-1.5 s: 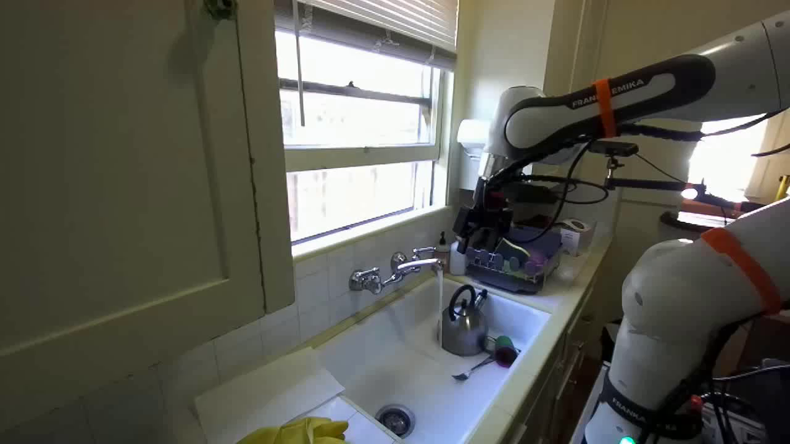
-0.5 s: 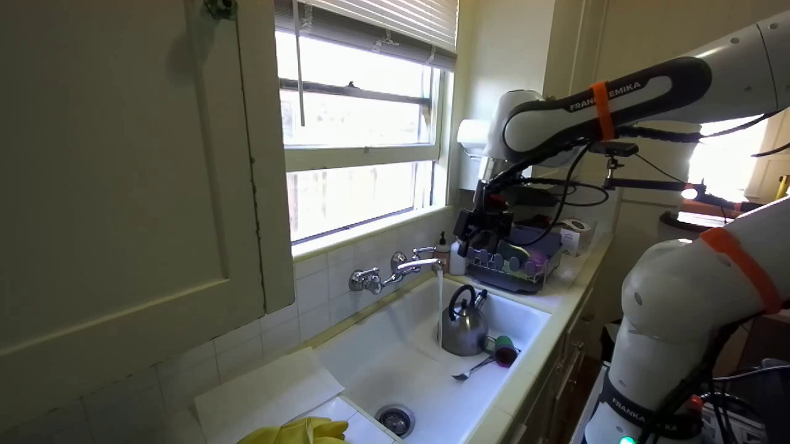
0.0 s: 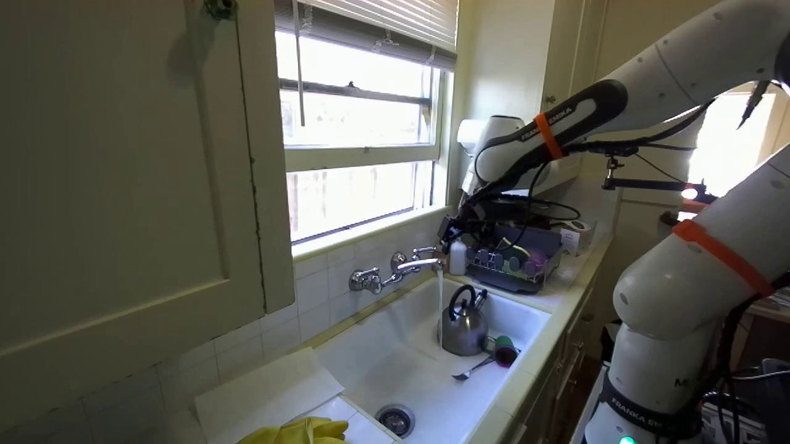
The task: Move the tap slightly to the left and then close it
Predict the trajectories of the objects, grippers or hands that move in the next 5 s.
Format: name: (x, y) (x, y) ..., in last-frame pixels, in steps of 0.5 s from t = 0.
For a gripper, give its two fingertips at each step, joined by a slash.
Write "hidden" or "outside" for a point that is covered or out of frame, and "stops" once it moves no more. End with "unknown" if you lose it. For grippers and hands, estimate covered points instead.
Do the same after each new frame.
gripper: (473, 252)/(446, 254) (460, 254)/(437, 259) (455, 253)/(434, 259) (454, 252)/(433, 258) (449, 252)/(432, 260) (440, 254)/(427, 263) (432, 258)/(423, 268) (430, 263)/(425, 273) (435, 263)/(430, 274) (436, 263)/(428, 273) (436, 265)/(423, 274)

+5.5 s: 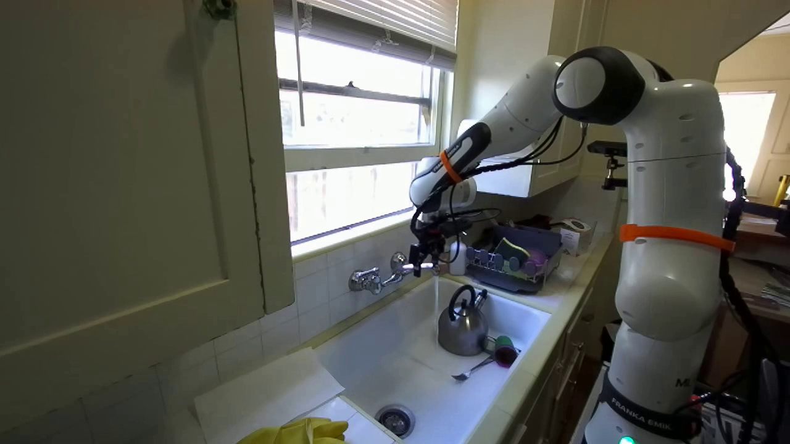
gripper: (434, 268)/(419, 277) (431, 270)/(413, 279) (431, 271)/(412, 279) (441, 266)/(424, 276) (455, 249)/(437, 258) (457, 246)/(437, 253) (457, 253)/(434, 257) (456, 256)/(432, 257) (454, 253)/(430, 256) (450, 249)/(430, 256) (446, 248)/(427, 254)

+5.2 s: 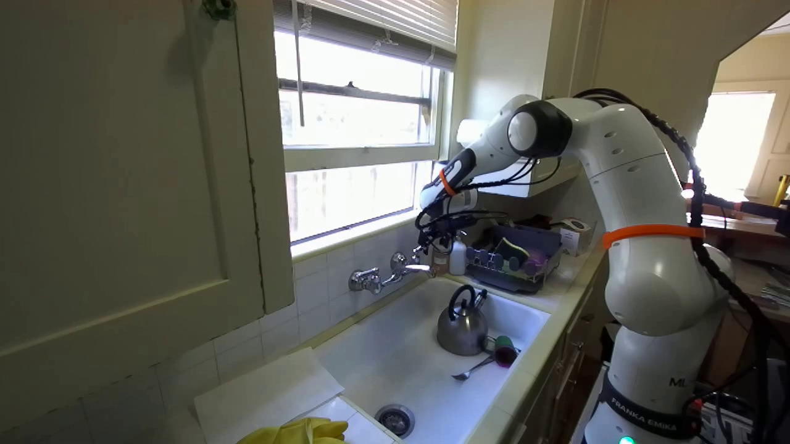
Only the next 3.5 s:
gripper: (445, 248)/(427, 254) (444, 248)/(426, 254) (444, 248)/(427, 254) (444, 241)/(427, 248) (453, 235)/(435, 242) stops

